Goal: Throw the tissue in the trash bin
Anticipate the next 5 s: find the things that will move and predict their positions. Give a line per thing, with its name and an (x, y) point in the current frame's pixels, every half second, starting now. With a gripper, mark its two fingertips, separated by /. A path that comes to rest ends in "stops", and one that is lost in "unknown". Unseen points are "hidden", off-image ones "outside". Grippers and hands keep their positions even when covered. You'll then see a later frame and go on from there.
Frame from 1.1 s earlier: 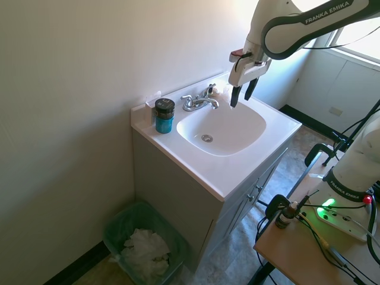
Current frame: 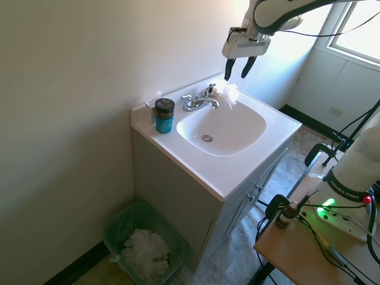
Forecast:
crumpled white tissue: (227, 93) (227, 93) (227, 93) (227, 93) (227, 93) (227, 93) (227, 93) (229, 92) (231, 87) (225, 80) (219, 73)
robot gripper: (226, 81)/(243, 78) (222, 72)/(238, 72) (225, 73)/(242, 74) (224, 81)/(241, 83) (224, 91)/(240, 92) (224, 94)/(238, 96) (225, 94)/(234, 95) (228, 93)/(232, 93) (229, 87)/(233, 86) (222, 80)/(227, 79) (215, 73)/(221, 71)

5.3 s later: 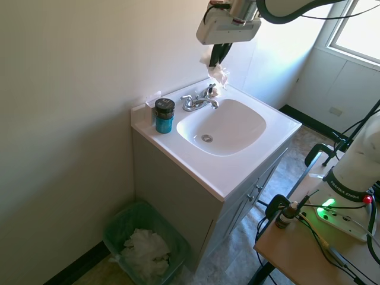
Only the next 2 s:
crumpled white tissue: (215, 68) (198, 103) (181, 139) (164, 172) (154, 178)
robot gripper: (211, 68)/(217, 66) (193, 102)/(199, 100) (175, 137)/(180, 134) (158, 170)/(163, 166) (151, 177)/(159, 169)

